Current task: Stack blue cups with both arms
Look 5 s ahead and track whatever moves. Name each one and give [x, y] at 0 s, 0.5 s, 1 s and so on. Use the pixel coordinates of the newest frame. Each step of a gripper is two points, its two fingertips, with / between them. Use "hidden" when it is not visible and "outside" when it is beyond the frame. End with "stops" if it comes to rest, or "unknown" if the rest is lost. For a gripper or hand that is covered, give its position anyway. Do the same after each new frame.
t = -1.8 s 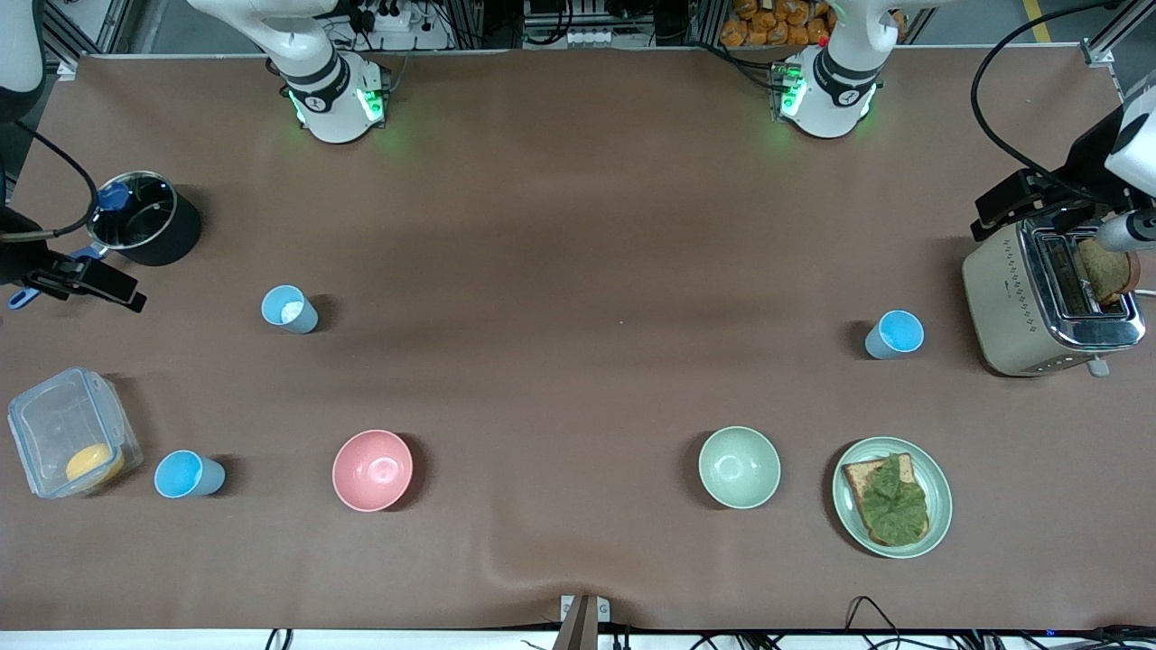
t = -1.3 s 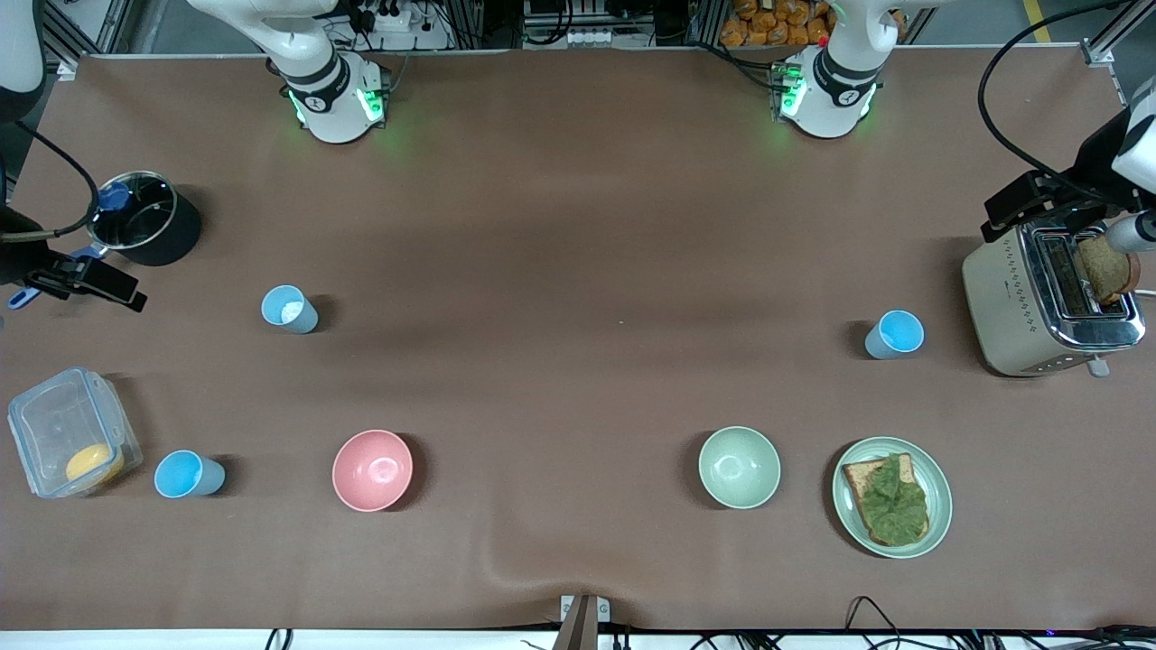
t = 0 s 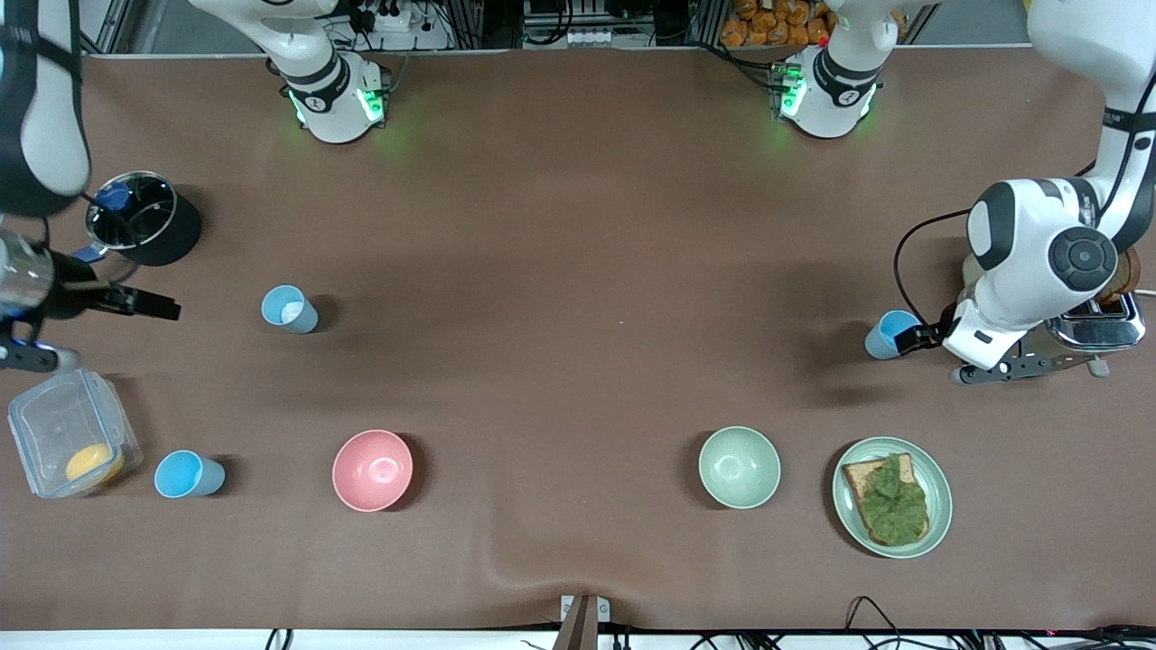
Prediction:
pale blue cup: [289, 309] [289, 309] [289, 309] [289, 309] [289, 309] [290, 308] [299, 304] [376, 305] [479, 307] [562, 309] [562, 309]
bright blue cup: [894, 336] [895, 339] [897, 342] [901, 349] [920, 365] [943, 360] [936, 361] [944, 354] [892, 337] [833, 325] [769, 326]
robot's left gripper: [905, 352]/[956, 343] [899, 341]/[948, 333] [898, 336]/[928, 331] [919, 350]/[921, 350] [945, 364]/[947, 363] [968, 359]/[969, 359] [961, 361]/[962, 361] [971, 352]/[972, 351] [962, 323]/[963, 322] [857, 325]/[859, 325] [824, 330]/[825, 330]
robot's right gripper: [114, 303]/[176, 313] [175, 312]/[226, 321] [210, 308]/[258, 316] [232, 303]/[277, 310] [245, 302]/[279, 307] [265, 299]/[272, 300] [280, 297]/[282, 297] [356, 295]/[359, 296] [486, 295]/[489, 296] [547, 295]/[549, 296] [553, 294]/[559, 297]

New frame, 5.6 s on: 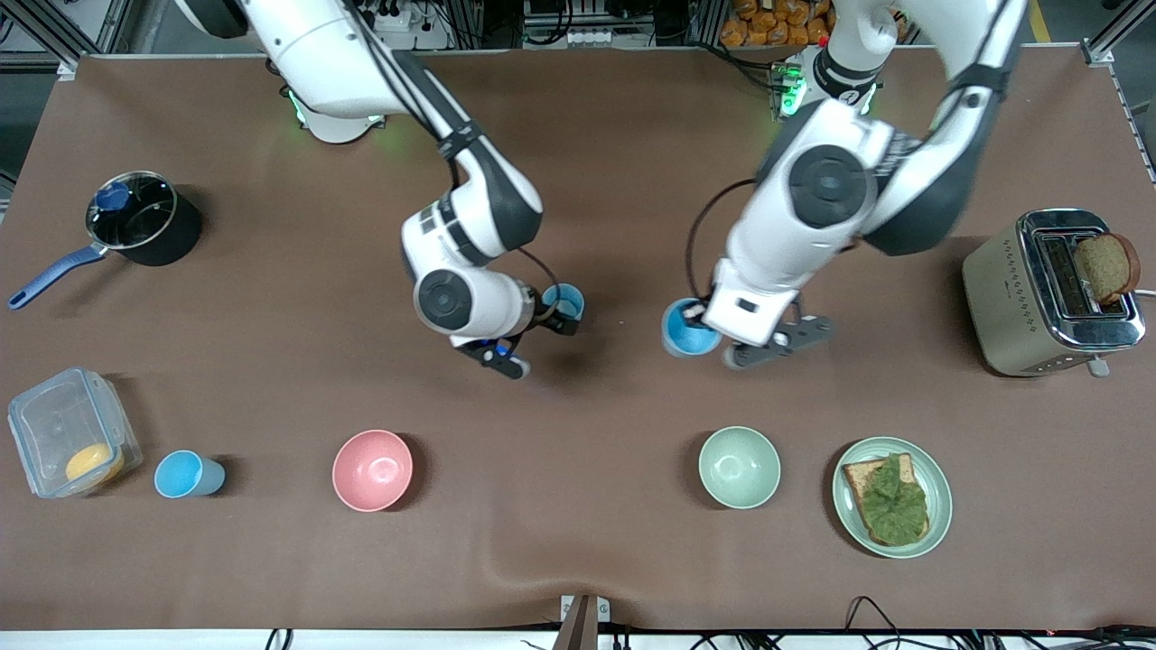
bright blue cup: [690, 327] [597, 322] [564, 311] [561, 306] stops
robot's left gripper: [710, 325]/[711, 325] [616, 316]/[617, 315] [583, 301]/[585, 300] [577, 291]/[579, 291] [570, 291]/[576, 288] [649, 358]/[691, 332] [847, 387]/[905, 356] [966, 328]/[1041, 310] [1005, 241]/[1083, 226] [992, 225]/[1068, 210] [995, 223]/[1071, 208]
robot's right gripper: [526, 299]/[569, 320] [410, 325]/[458, 344] [295, 346]/[347, 358] [186, 338]/[243, 345] [116, 264]/[178, 274] [84, 252]/[150, 262] [92, 254]/[159, 263] stops

